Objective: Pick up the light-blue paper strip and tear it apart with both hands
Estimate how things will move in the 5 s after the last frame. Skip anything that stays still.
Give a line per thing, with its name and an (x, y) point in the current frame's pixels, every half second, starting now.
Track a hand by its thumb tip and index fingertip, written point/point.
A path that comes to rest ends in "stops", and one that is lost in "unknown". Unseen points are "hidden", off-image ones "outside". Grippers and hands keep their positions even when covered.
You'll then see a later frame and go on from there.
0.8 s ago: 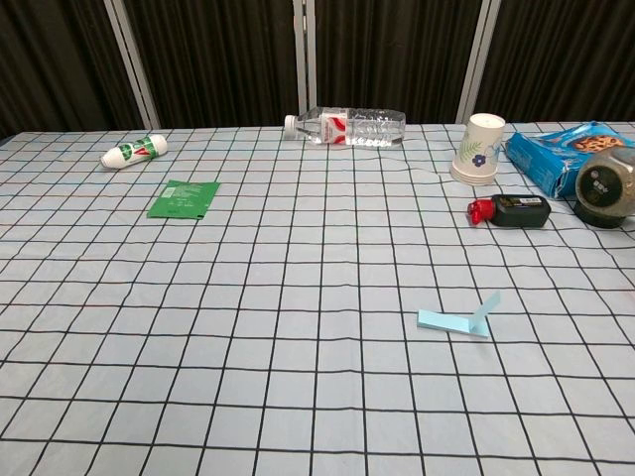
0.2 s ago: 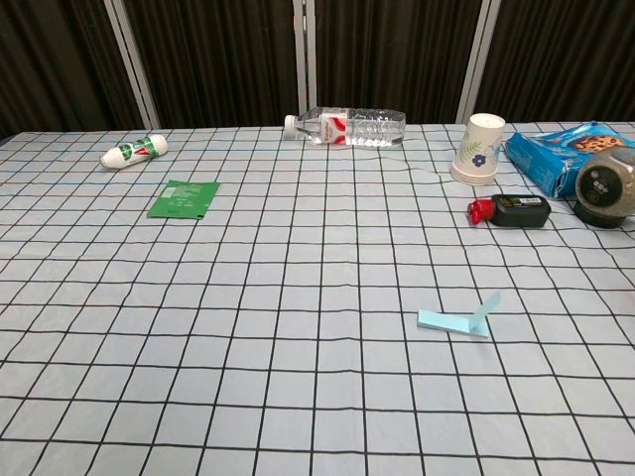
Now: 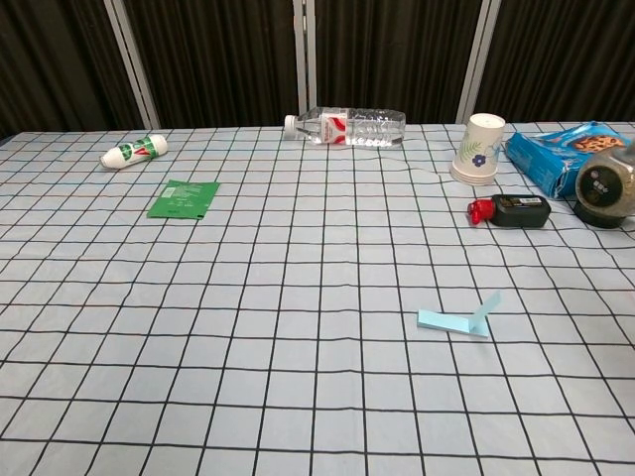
light-blue paper strip: (484, 311) (484, 311) (484, 311) (484, 311) (486, 312) (487, 313) (476, 297) (426, 219) (371, 162) (335, 154) (315, 155)
blue and pink sticky-note pad: (453, 323) (453, 323) (453, 323) (453, 323) (453, 323) (454, 324) (449, 318) (403, 263) (342, 199) (304, 186) (289, 182)
left robot hand: outside outside outside outside outside outside outside outside (77, 225)/(110, 138) (199, 215)/(214, 166) (248, 202)/(256, 167)
right robot hand: outside (524, 297)/(469, 258) (509, 312)/(470, 289) (506, 311)/(481, 295) (504, 310)/(488, 298) (501, 307)/(494, 300) (485, 284)/(483, 281) (432, 208)/(434, 205) (382, 150)/(384, 147) (347, 145)/(350, 141) (329, 144)/(331, 140)

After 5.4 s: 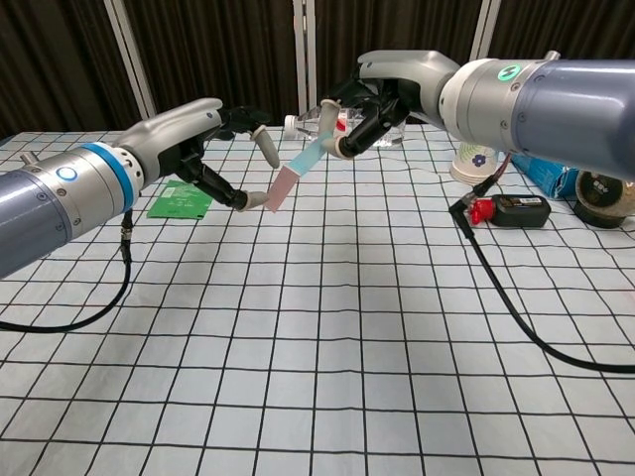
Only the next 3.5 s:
light-blue paper strip: (311, 155) (305, 160) (304, 160) (302, 160) (306, 154) (346, 112) (437, 191) (467, 248)
blue and pink sticky-note pad: (282, 188) (279, 193) (278, 195) (276, 195) (265, 201) (217, 202) (225, 227) (266, 250)
left robot hand: (269, 197)/(277, 167) (274, 197)/(278, 178) (277, 201)/(275, 186) (274, 205)/(270, 194) (265, 206)/(260, 196) (219, 206)/(214, 197) (190, 217)/(195, 157) outside
right robot hand: (323, 144)/(325, 140) (317, 148)/(320, 143) (316, 148)/(319, 143) (316, 147)/(319, 142) (321, 139)/(324, 134) (361, 100)/(363, 95) (448, 136)/(424, 71) outside

